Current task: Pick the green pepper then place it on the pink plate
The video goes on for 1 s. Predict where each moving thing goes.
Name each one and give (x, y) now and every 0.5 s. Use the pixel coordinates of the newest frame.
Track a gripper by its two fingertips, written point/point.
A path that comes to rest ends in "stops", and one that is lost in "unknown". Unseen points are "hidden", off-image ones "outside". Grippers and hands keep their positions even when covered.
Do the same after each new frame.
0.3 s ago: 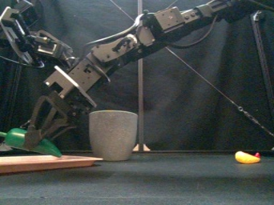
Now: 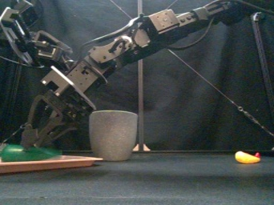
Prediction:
green pepper: (28, 153) (21, 154) (20, 154)
right gripper: (24, 148)/(39, 146) (23, 128)/(40, 128) (60, 59)/(68, 72)

